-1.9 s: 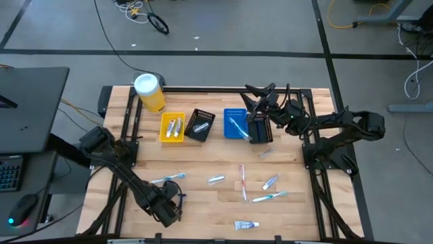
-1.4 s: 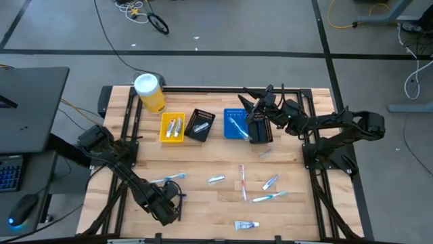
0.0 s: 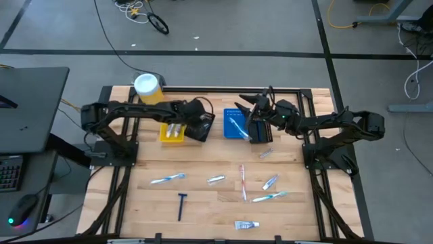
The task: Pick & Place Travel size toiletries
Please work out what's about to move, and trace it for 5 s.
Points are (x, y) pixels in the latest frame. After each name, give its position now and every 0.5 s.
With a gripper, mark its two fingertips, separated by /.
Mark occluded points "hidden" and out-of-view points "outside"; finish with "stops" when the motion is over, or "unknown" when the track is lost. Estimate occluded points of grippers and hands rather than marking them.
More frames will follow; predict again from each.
red and white toothbrush: (243, 182) (243, 182) (243, 182) (243, 182) (242, 168) (241, 154) (241, 138) (241, 122) (239, 125) stops
robot's left gripper: (200, 119)/(202, 121) (198, 122)/(200, 126) (201, 118)/(204, 123) (200, 114)/(204, 119) (200, 117)/(203, 122) (197, 116)/(200, 122) (198, 115)/(202, 121) (200, 115)/(203, 120) (200, 115)/(203, 120) (200, 117)/(203, 123) (200, 153)/(203, 158)
robot's right gripper: (235, 103)/(239, 96) (231, 126)/(234, 118) (237, 163)/(239, 156) (242, 178)/(244, 172) (240, 178)/(244, 173) (240, 170)/(240, 169) (239, 135)/(240, 134) (240, 120)/(240, 119) (237, 120)/(239, 117) (243, 129)/(245, 124) (244, 147)/(245, 141)

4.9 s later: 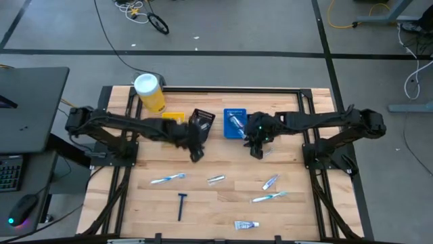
dark blue razor: (181, 206) (181, 206) hidden hidden hidden hidden (246, 120) stops
robot's left gripper: (202, 144)/(204, 149) (188, 185)/(192, 190) (179, 205)/(184, 208) (180, 202)/(183, 203) (209, 174)/(211, 175) (242, 133)/(243, 135) (246, 121)/(247, 123) (251, 116)/(251, 118) stops
robot's right gripper: (244, 146)/(245, 140) (238, 139)/(239, 134) (234, 138)/(235, 132) (234, 138)/(235, 132) (240, 146)/(239, 140) (266, 137)/(268, 131) (251, 133)/(252, 128) (249, 122)/(251, 116) (246, 121)/(248, 115) (241, 120)/(241, 117) (240, 121)/(241, 120)

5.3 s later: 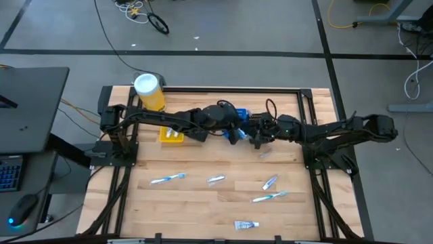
dark blue razor: (248, 120) (260, 125) (258, 128) (256, 131) hidden (256, 131) stops
slim toothpaste tube: (271, 182) (271, 182) (271, 182) (271, 182) (271, 182) (271, 182) (271, 182) (270, 182) (263, 181) (245, 172) (235, 164)
robot's left gripper: (243, 120)/(245, 123) (229, 129)/(232, 133) (230, 128)/(233, 133) (227, 136)/(230, 141) (191, 164)/(193, 168) (204, 167)/(206, 173) (219, 169)/(221, 176) (220, 167)/(221, 174) (220, 164)/(222, 171) (229, 162)/(230, 169) (231, 157)/(233, 165)
robot's right gripper: (240, 128)/(241, 127) (257, 132)/(258, 131) (261, 132)/(263, 131) (250, 128)/(251, 125) (244, 143)/(244, 139) (243, 160)/(241, 153) (266, 186)/(263, 179) (279, 181)/(276, 173) (271, 183)/(270, 182) (248, 170)/(248, 170) (238, 162)/(238, 162)

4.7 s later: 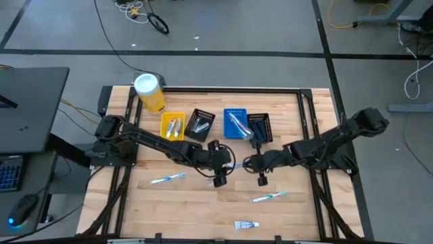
slim toothpaste tube: (236, 166) (234, 163) (232, 160) (231, 159) hidden hidden hidden hidden hidden hidden (175, 131)
robot's left gripper: (230, 161)/(232, 168) (232, 156)/(233, 164) (232, 157)/(233, 161) (231, 157)/(232, 161) (220, 146)/(222, 150) (183, 124)/(186, 127) (169, 129)/(172, 132) (169, 124)/(174, 128) (184, 125)/(190, 130) (218, 158)/(220, 165) (220, 170)/(222, 178)
robot's right gripper: (241, 165)/(241, 165) (237, 162)/(237, 162) (237, 159)/(237, 159) (236, 158)/(236, 156) (238, 155)/(238, 149) (238, 155)/(239, 150) (239, 159)/(238, 154) stops

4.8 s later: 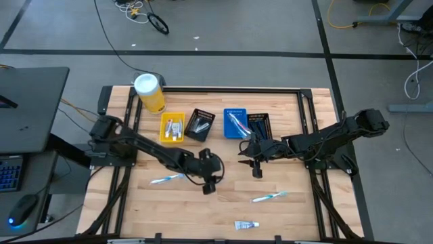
teal and white toothbrush: (269, 197) (269, 197) (269, 197) (269, 197) (269, 197) (269, 197) (269, 197) (269, 195) (265, 181) (251, 149) (241, 124)
robot's left gripper: (220, 169)/(222, 176) (217, 172)/(219, 180) (217, 171)/(218, 174) (205, 135)/(207, 137) (200, 121)/(203, 124) (200, 119)/(205, 123) (202, 118)/(208, 122) (203, 119)/(209, 124) (204, 119)/(209, 124) (205, 119)/(210, 123) (210, 116)/(215, 121)
robot's right gripper: (239, 162)/(238, 155) (239, 162)/(238, 155) (239, 162)/(239, 155) (239, 162)/(239, 155) (239, 162)/(239, 155) (259, 188)/(256, 182) (273, 200)/(270, 193) (272, 199)/(271, 195) (261, 183)/(261, 181) (246, 133)/(247, 132) (241, 128)/(242, 127)

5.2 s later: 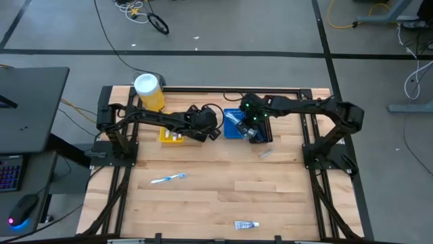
wide blue and white toothpaste tube: (246, 225) (246, 225) (246, 225) (246, 225) (246, 225) (246, 225) (246, 225) (246, 225) (244, 226) (239, 226) (237, 226)
robot's left gripper: (209, 117)/(214, 122) (209, 117)/(214, 122) (209, 117)/(214, 122) (209, 118)/(214, 123) (215, 128)/(219, 134) (216, 148)/(219, 155) (213, 162)/(215, 169) (214, 161)/(217, 169) (217, 157)/(220, 165) (216, 164)/(219, 172) (216, 164)/(219, 172)
robot's right gripper: (241, 127)/(242, 126) (240, 125)/(243, 123) (258, 135)/(260, 132) (273, 157)/(273, 153) (256, 168)/(256, 164) (254, 165)/(254, 161) (248, 172)/(247, 165) (257, 209)/(254, 202) (255, 234)/(253, 227) (250, 225)/(248, 218) (250, 227)/(248, 219)

